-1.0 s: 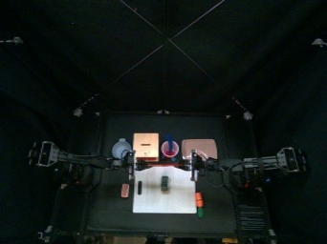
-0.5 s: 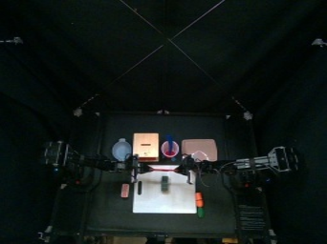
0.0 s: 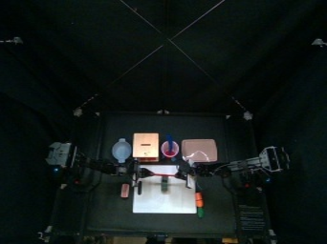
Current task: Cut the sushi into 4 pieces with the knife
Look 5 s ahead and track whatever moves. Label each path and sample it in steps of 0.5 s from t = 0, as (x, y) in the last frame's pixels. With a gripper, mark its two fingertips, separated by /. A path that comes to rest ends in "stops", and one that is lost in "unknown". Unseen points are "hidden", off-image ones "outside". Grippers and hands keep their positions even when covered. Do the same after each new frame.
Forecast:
red knife: (163, 175) (165, 177) (166, 177) (166, 178) (166, 179) (166, 180) (166, 178) (166, 176) (166, 181) stops
robot's left gripper: (151, 172)/(151, 173) (153, 173)/(153, 175) (153, 174)/(153, 175) (153, 175)/(153, 176) (154, 177)/(154, 178) (154, 176)/(154, 178) (154, 172)/(154, 174) (154, 173)/(154, 175) (154, 177)/(154, 179) stops
robot's right gripper: (176, 177)/(176, 177) (176, 178)/(176, 178) (177, 178)/(177, 178) (177, 179)/(177, 179) (177, 181)/(177, 180) (177, 180)/(177, 180) (177, 175)/(177, 175) (177, 179)/(177, 179) (178, 183)/(178, 183) stops

